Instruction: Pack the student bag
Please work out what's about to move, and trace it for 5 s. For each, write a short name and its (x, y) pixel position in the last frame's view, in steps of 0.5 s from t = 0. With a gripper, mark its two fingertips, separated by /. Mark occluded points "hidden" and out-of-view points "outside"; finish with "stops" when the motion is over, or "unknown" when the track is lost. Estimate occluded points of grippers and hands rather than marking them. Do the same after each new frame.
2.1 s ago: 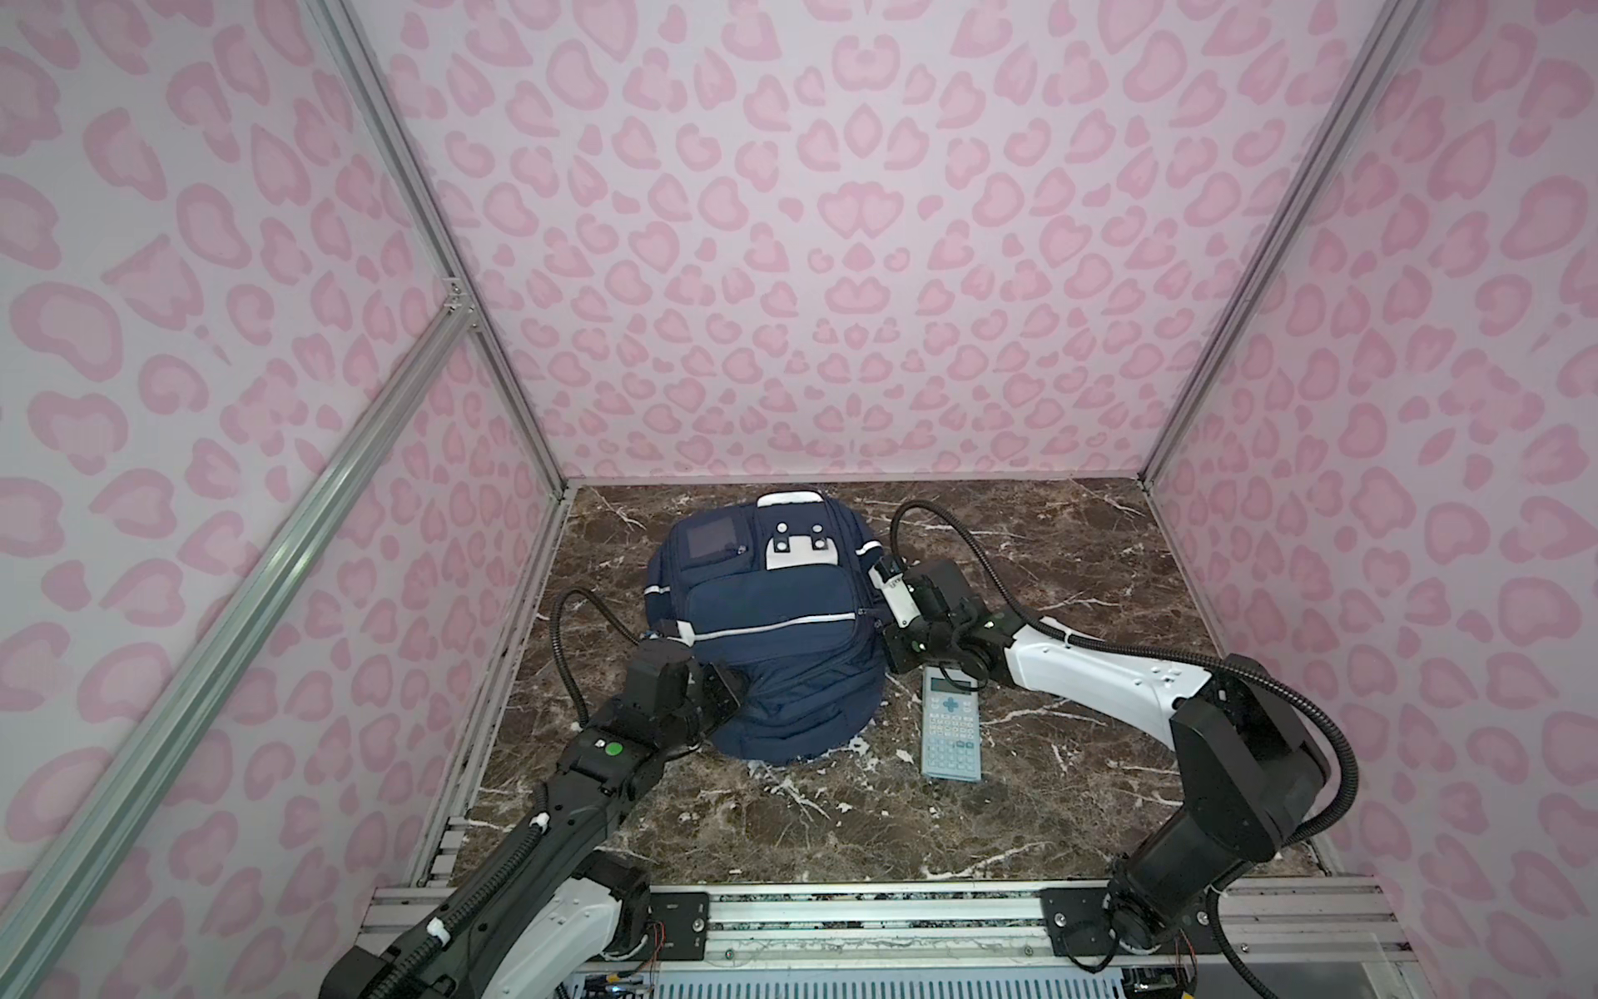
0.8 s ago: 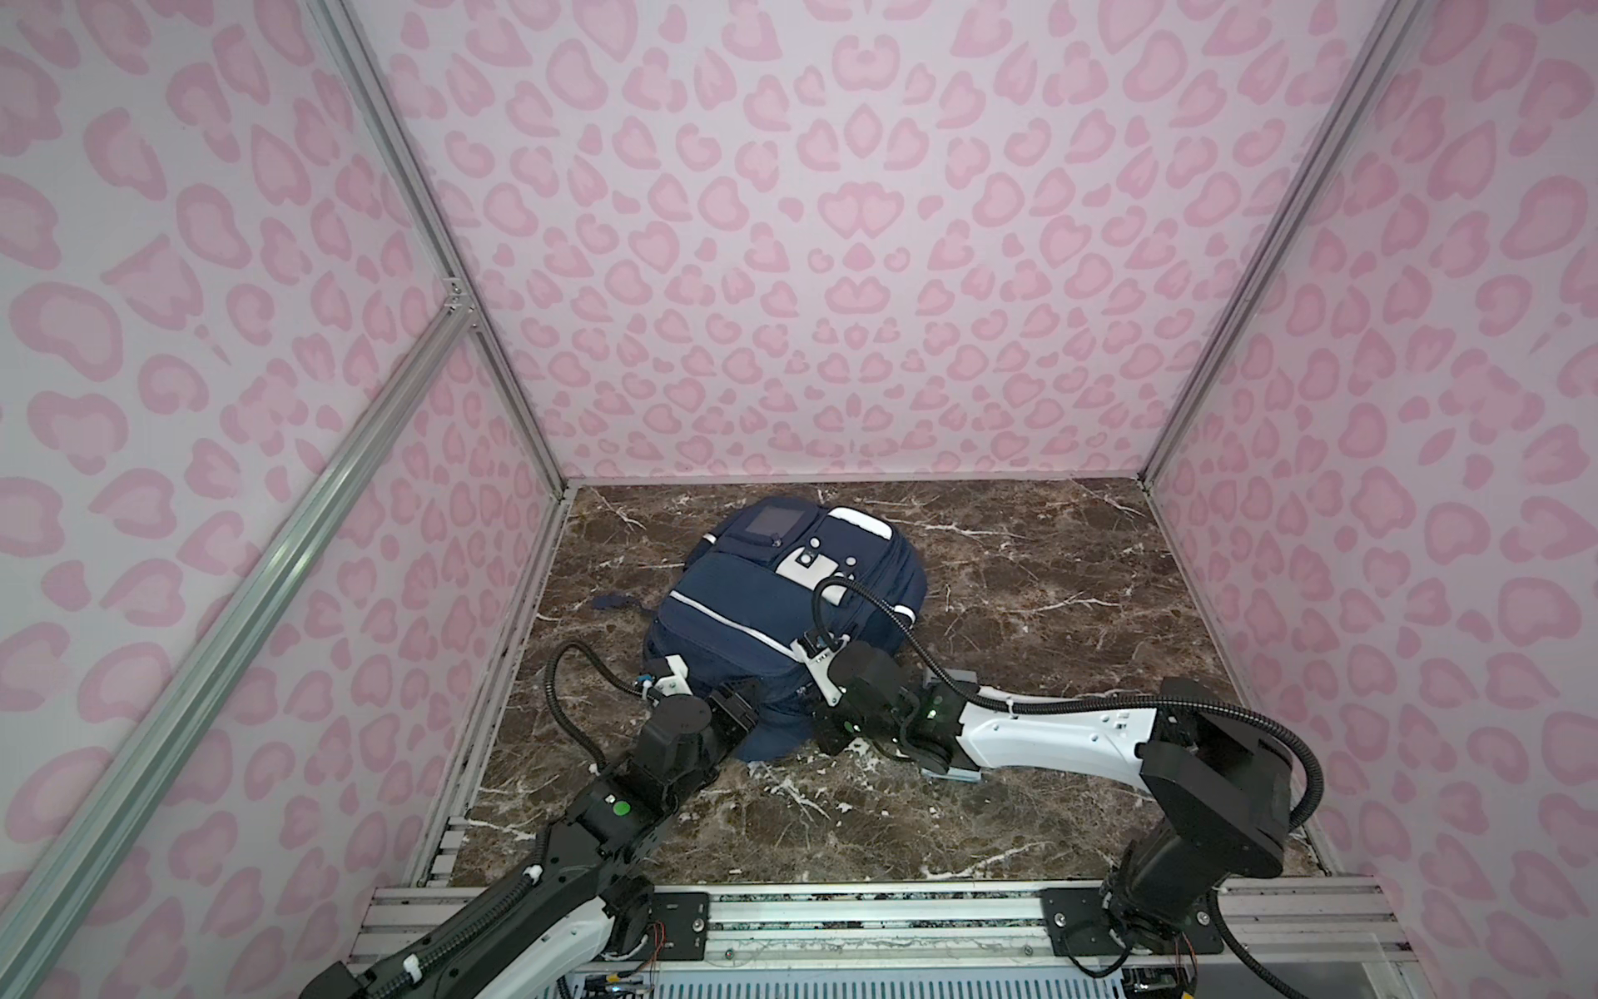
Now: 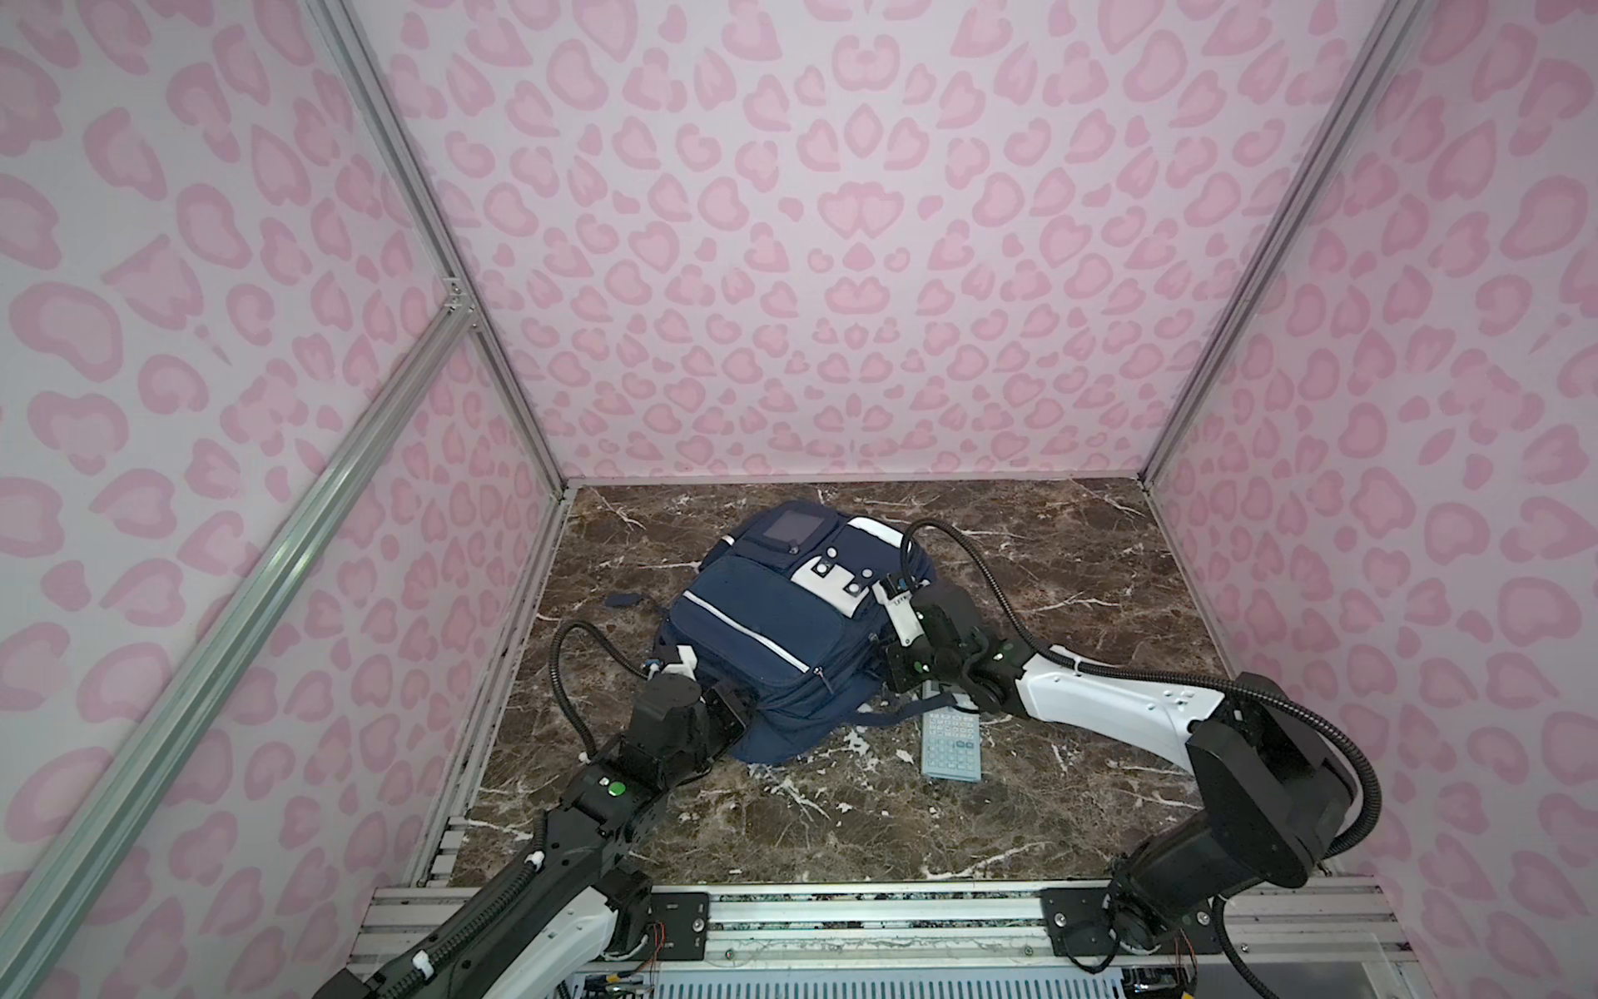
left gripper: (737, 697)/(749, 712) (723, 697)/(734, 712) (711, 695)/(721, 710) (703, 688)/(713, 703) (736, 690)/(744, 706) (768, 688)/(776, 703) (795, 674)/(804, 688) (791, 667)/(801, 680) (754, 667)/(762, 681) (739, 671)/(747, 686) (723, 665)/(730, 680)
right gripper: (886, 672)/(881, 657) (880, 667)/(875, 652) (831, 678)/(828, 663) (805, 684)/(802, 669) (802, 669)/(801, 654) (800, 659)/(800, 644) (805, 661)/(805, 646) (813, 662)/(813, 647) (823, 664)/(823, 649) (807, 681)/(807, 666) (800, 695)/(800, 680)

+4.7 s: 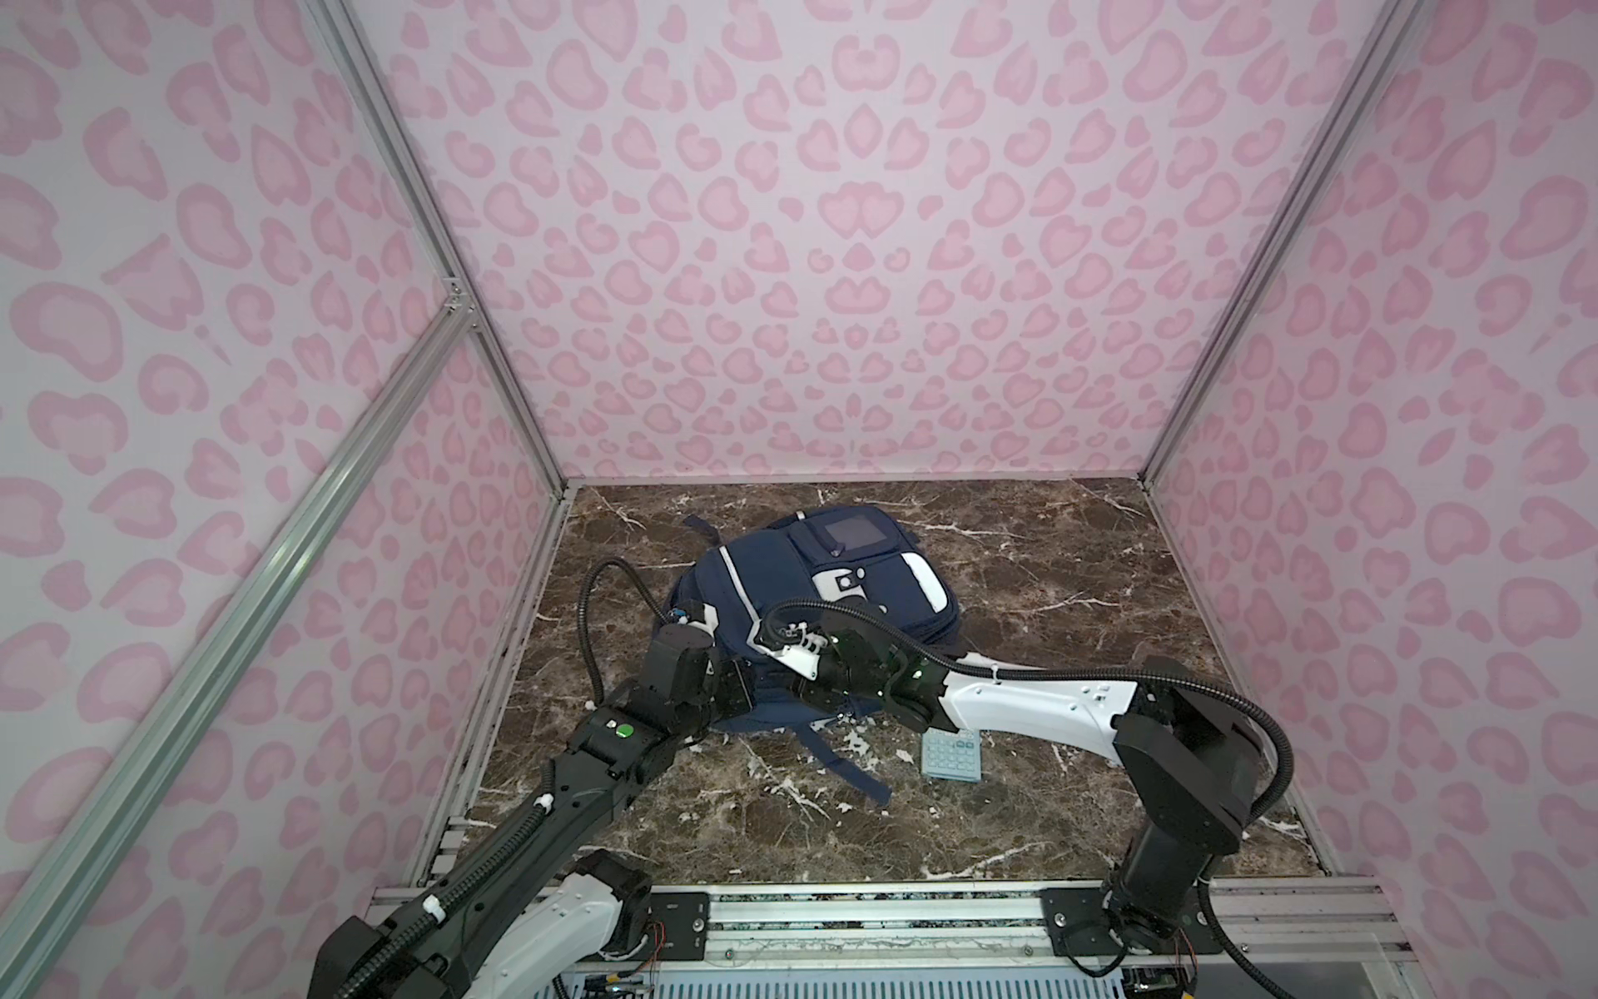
navy blue backpack: (804, 619) (807, 622) (791, 620) (784, 627) (784, 629) (781, 625) (772, 627) stops
right gripper: (794, 692)/(794, 677) (804, 697)/(804, 682) (845, 659)/(842, 644) (820, 692)/(820, 677) (838, 690)/(838, 675) (855, 685)/(855, 670) (823, 708)/(823, 693) (806, 716)/(806, 701) (837, 691)/(837, 676) (867, 669)/(867, 654) (879, 660)/(877, 645)

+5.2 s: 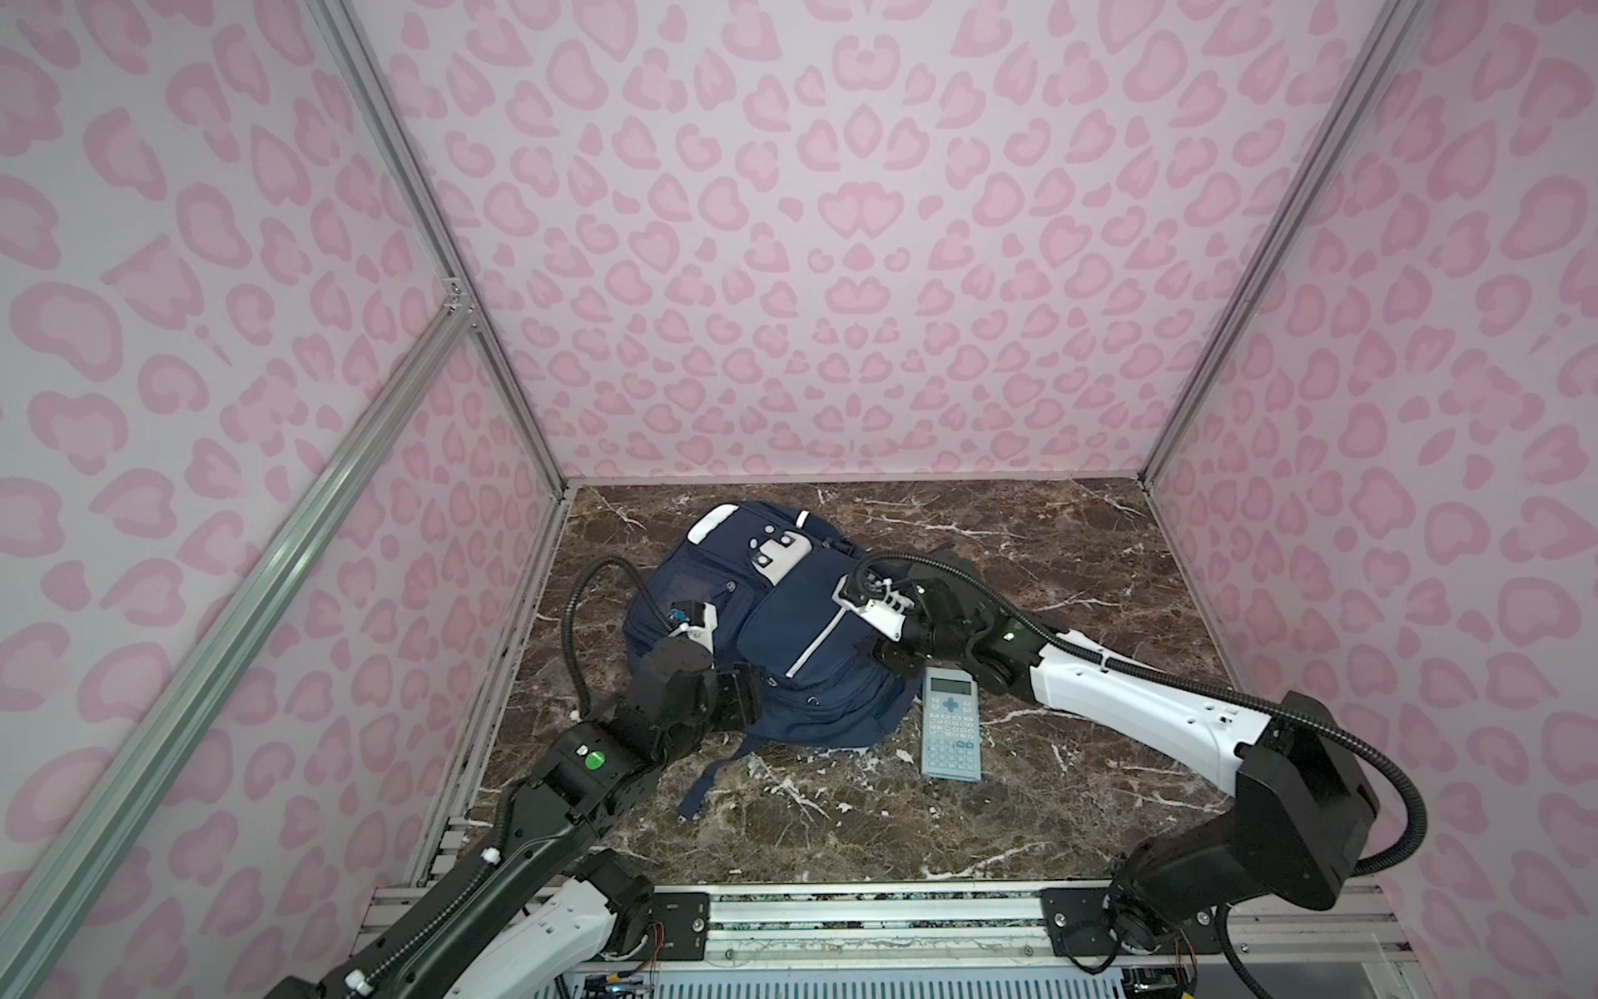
light blue calculator: (951, 724) (951, 724) (951, 724) (951, 724) (957, 711) (921, 675) (862, 640) (841, 643) (826, 644) hidden hidden
left gripper: (756, 677)/(762, 707) (862, 647)/(869, 671) (873, 614)/(883, 631) (843, 618)/(848, 636) (832, 629)/(834, 649) (831, 629)/(833, 649) (826, 629)/(829, 649) (825, 629)/(827, 649) (826, 632)/(828, 652) (837, 638)/(839, 661) (826, 652)/(831, 679)
right gripper: (881, 657)/(879, 642) (946, 662)/(952, 636) (937, 717)/(941, 682) (921, 725)/(919, 689) (930, 712)/(928, 681) (900, 676)/(900, 652) (849, 631)/(849, 611) (839, 641)/(839, 621) (838, 650)/(838, 629) (851, 680)/(851, 656) (841, 740)/(841, 713)

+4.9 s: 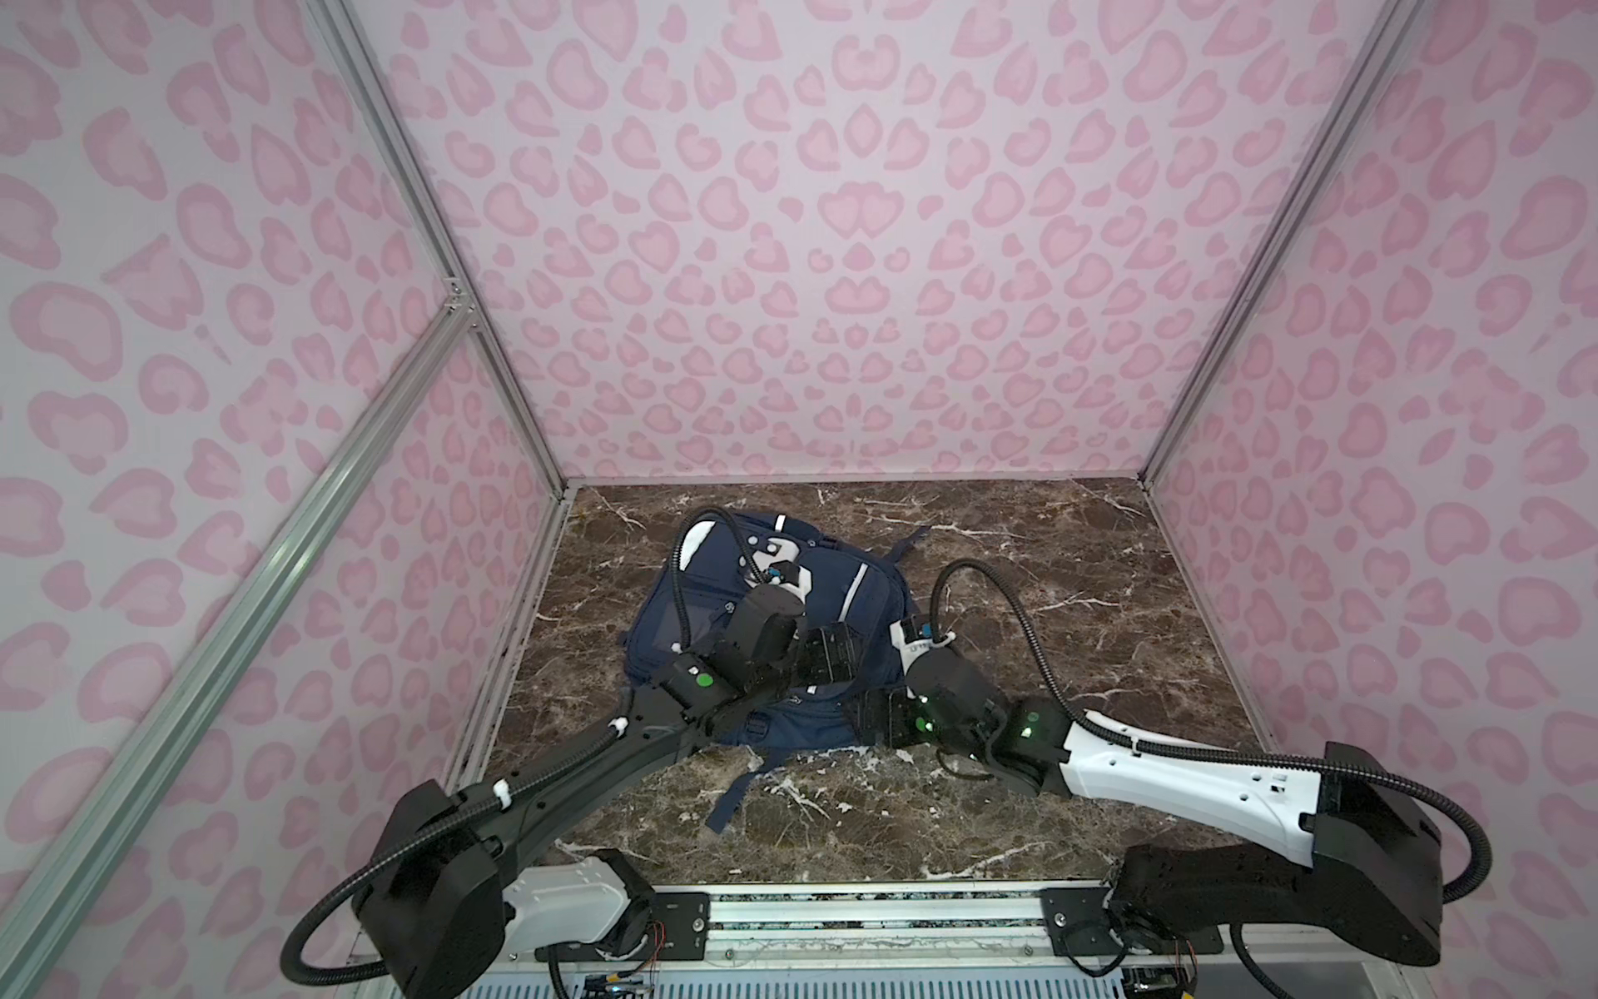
navy blue backpack: (774, 637) (776, 634) (774, 633) (771, 632) (770, 632) (763, 634) (773, 637) (807, 637) (807, 638) (809, 639) (834, 637)
left gripper: (851, 639)/(854, 669) (774, 678)/(781, 697) (765, 676)/(773, 691) (760, 672)/(767, 687) (761, 674)/(768, 689) (763, 674)/(770, 689) (760, 660)/(767, 675) (753, 646)/(761, 661) (754, 677)/(761, 692) (749, 682)/(757, 696) (755, 602)/(763, 617)
right gripper: (854, 732)/(854, 704) (800, 749)/(799, 727) (771, 725)/(771, 708) (780, 707)/(779, 692) (820, 709)/(816, 694) (853, 699)/(848, 684) (843, 706)/(839, 691) (791, 744)/(788, 729) (835, 728)/(831, 712) (911, 701)/(906, 684) (861, 734)/(856, 719)

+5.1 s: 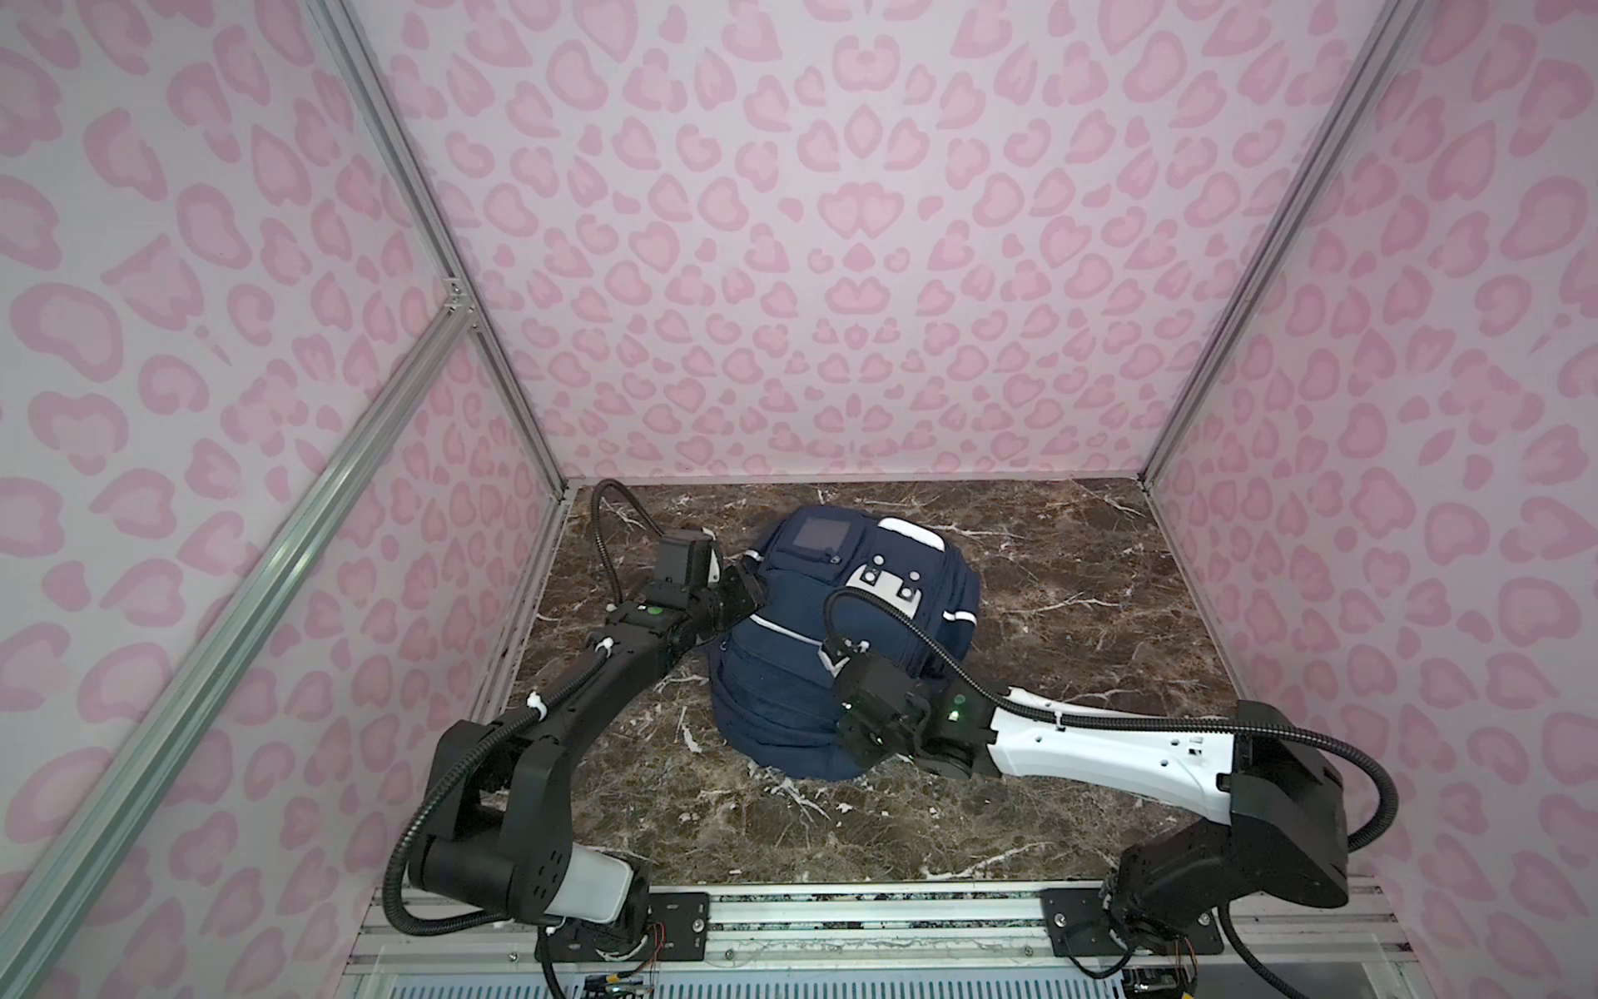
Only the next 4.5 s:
navy blue backpack: (839, 637) (858, 643) (874, 640) (864, 643) (845, 644) stops
left gripper: (756, 584)/(764, 599) (748, 635)/(756, 650) (773, 659)/(780, 674) (785, 667)/(791, 684) (813, 668)/(818, 695) (763, 626)/(774, 662) (646, 618)/(675, 624) (625, 624)/(660, 619) (642, 627)/(678, 622) (642, 627)/(679, 622)
right gripper: (849, 742)/(844, 727) (798, 738)/(795, 723) (828, 742)/(826, 727) (898, 726)/(895, 710) (939, 683)/(937, 659) (994, 657)/(1002, 622) (1063, 652)/(1076, 624) (1044, 650)/(1057, 624) stops

